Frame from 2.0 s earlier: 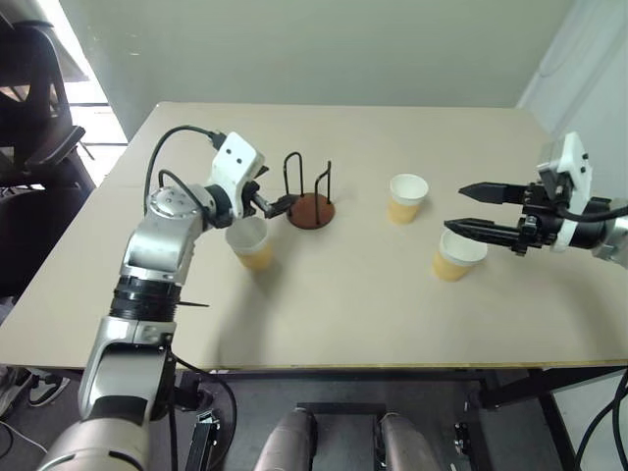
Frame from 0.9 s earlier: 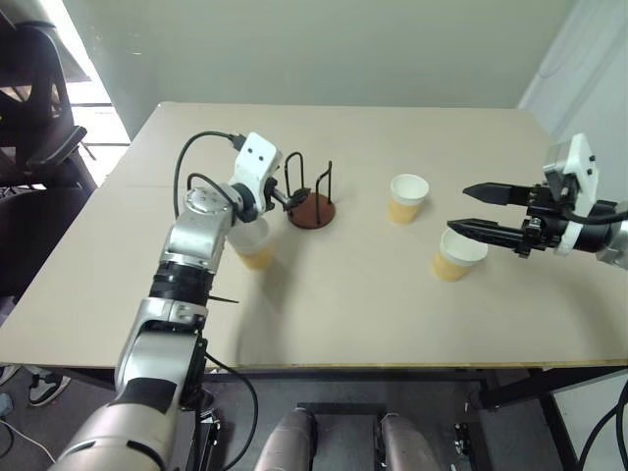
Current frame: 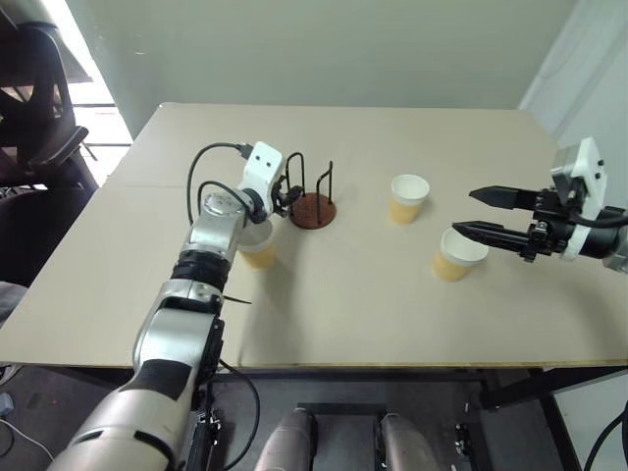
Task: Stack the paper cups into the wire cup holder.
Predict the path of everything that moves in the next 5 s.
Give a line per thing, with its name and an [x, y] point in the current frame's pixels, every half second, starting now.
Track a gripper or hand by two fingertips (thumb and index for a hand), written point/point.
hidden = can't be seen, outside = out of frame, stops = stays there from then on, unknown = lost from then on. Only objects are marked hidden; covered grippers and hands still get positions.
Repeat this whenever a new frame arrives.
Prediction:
wire cup holder with wooden base: [310, 197] [319, 198] [326, 197] [348, 235] [346, 275] [357, 298] [353, 302] [351, 302] [348, 303] stops
left gripper: [286, 177]/[303, 189] [303, 183]/[307, 186] [315, 178]/[317, 182] [338, 206]/[339, 211] [340, 244]/[340, 249] [353, 267]/[352, 273] [349, 275]/[346, 287] [346, 248]/[344, 277] [335, 199]/[338, 237] [307, 144]/[320, 188] [301, 148]/[315, 190]
right gripper: [468, 194]/[451, 225] [472, 191]/[454, 223] [475, 191]/[457, 222] [475, 195]/[458, 226] [477, 198]/[461, 229] [478, 196]/[462, 229] [478, 197]/[462, 229] [478, 189]/[462, 221] [479, 174]/[461, 207] [476, 161]/[457, 194] [447, 172]/[437, 203]
human hand: outside [9, 241]/[5, 255] [38, 178]/[37, 196] [69, 157]/[67, 176] [131, 146]/[124, 161] [126, 149]/[120, 163] [106, 162]/[118, 165] [99, 164]/[115, 166] [94, 164]/[110, 167] [87, 164]/[104, 169] [86, 163]/[102, 168]

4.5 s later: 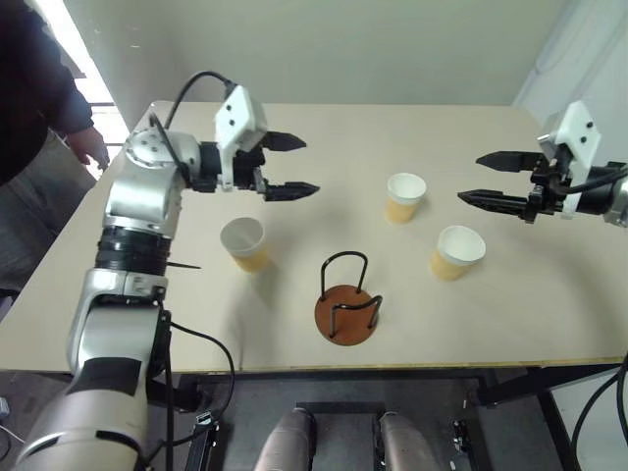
yellow and white paper cup: [404, 197] [404, 197] [404, 197] [403, 198] [398, 199] [386, 212] [376, 233] [365, 252] [356, 255] [355, 260] [353, 265]
left gripper: [307, 144]/[320, 188] [301, 148]/[315, 190] [295, 152]/[310, 192] [295, 160]/[308, 200] [300, 176]/[307, 217] [308, 189]/[312, 230] [314, 189]/[316, 230] [310, 188]/[309, 230] [271, 191]/[263, 238] [264, 226]/[246, 278] [259, 237]/[242, 288]
right gripper: [476, 161]/[457, 194] [447, 172]/[437, 203] [418, 183]/[417, 212] [405, 191]/[406, 213] [411, 194]/[404, 214] [404, 208]/[393, 226] [392, 230]/[382, 248] [378, 249]/[370, 267] [370, 253]/[361, 270] [368, 259]/[361, 276] [372, 250]/[365, 269]
human hand: [87, 164]/[104, 169] [86, 163]/[102, 168] [84, 161]/[101, 167] [85, 162]/[101, 167] [88, 164]/[105, 167] [90, 170]/[105, 174] [86, 184]/[87, 197] [76, 198]/[61, 222] outside outside outside

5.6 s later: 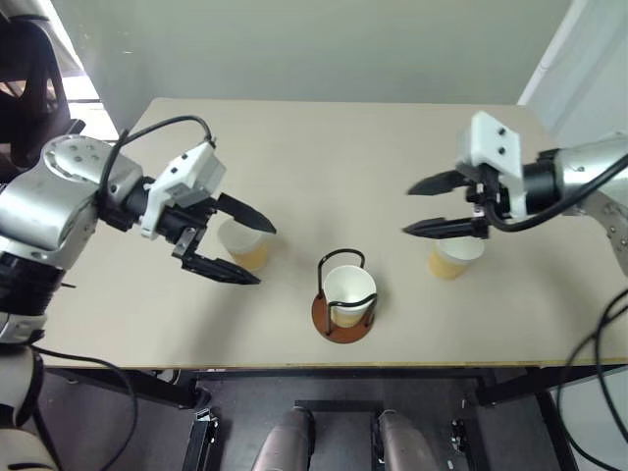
yellow and white paper cup: [454, 251] [449, 248] [447, 241] [445, 233] [428, 207] [400, 220] [382, 235] [359, 249] [354, 262] [347, 279] [344, 285]
left gripper: [277, 233]/[261, 282] [283, 226]/[270, 274] [275, 231]/[261, 279] [266, 239]/[251, 286] [260, 235]/[245, 281] [259, 212]/[247, 257] [256, 196]/[247, 243] [262, 197]/[252, 245] [264, 198]/[253, 245] [265, 199]/[254, 246] [248, 209]/[237, 256]
right gripper: [406, 192]/[401, 230] [449, 228]/[450, 262] [447, 234]/[447, 260] [449, 234]/[445, 249] [442, 209]/[434, 225] [417, 217]/[409, 234] [400, 231]/[393, 248] [374, 246]/[369, 263] [367, 257]/[364, 275] [360, 259]/[368, 285] [358, 213]/[361, 266]

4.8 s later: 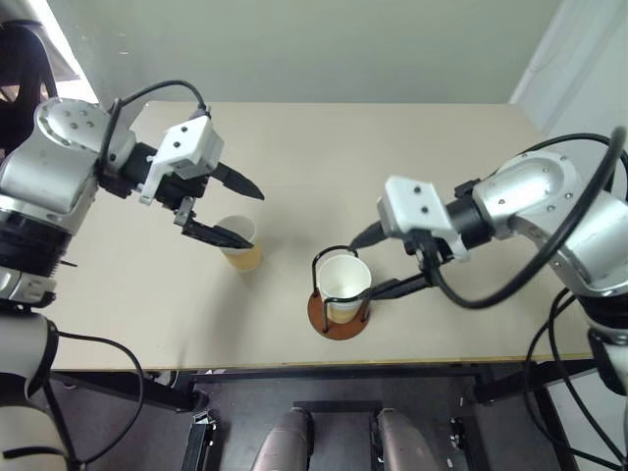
yellow and white paper cup: [343, 293] [343, 293] [343, 293] [343, 293] [343, 293] [348, 293] [353, 293] [356, 293] [357, 293] [357, 293] [352, 286]
yellow and white paper cup: [344, 285] [344, 285] [344, 285] [344, 285] [344, 285] [349, 285] [354, 286] [357, 286] [358, 287] [358, 287] [353, 279]
yellow and white paper cup: [240, 243] [237, 243] [237, 243] [234, 244] [235, 236] [270, 199] [325, 179] [337, 201] [341, 231] [347, 240] [345, 243]
left gripper: [265, 199]/[254, 246] [223, 225]/[212, 271] [213, 233]/[205, 276] [228, 231]/[221, 271] [229, 240]/[228, 253] [260, 209]/[263, 215] [310, 189]/[312, 198] [318, 210]/[320, 220] [319, 237]/[320, 248] [328, 242]/[328, 255] [328, 243]/[327, 257]
right gripper: [349, 245]/[355, 298] [370, 164]/[370, 217] [422, 177]/[427, 228] [446, 175]/[446, 225] [458, 190]/[458, 238] [473, 196]/[474, 244] [468, 199]/[478, 258] [480, 196]/[495, 257] [495, 193]/[514, 253] [495, 194]/[513, 253] [491, 197]/[508, 256]

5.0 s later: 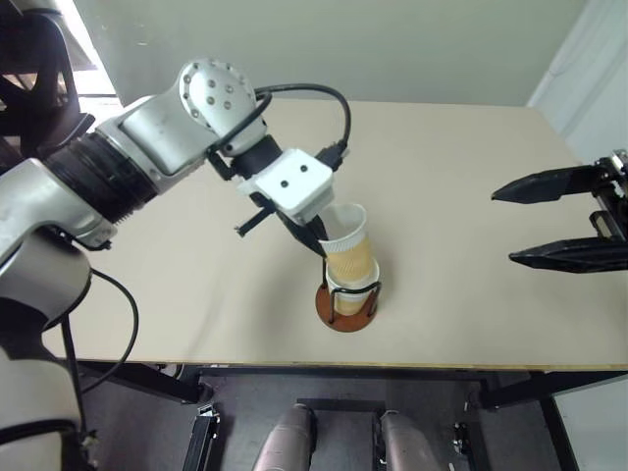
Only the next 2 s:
yellow and white paper cup: [345, 243] [348, 262] [347, 269] stops
left gripper: [328, 243]/[327, 257] [354, 198]/[332, 240] [308, 160]/[302, 208] [230, 159]/[254, 190] [221, 168]/[251, 192]
right gripper: [491, 197]/[508, 256] [488, 197]/[499, 252] [485, 184]/[479, 221] [486, 170]/[463, 186] [501, 170]/[472, 177]

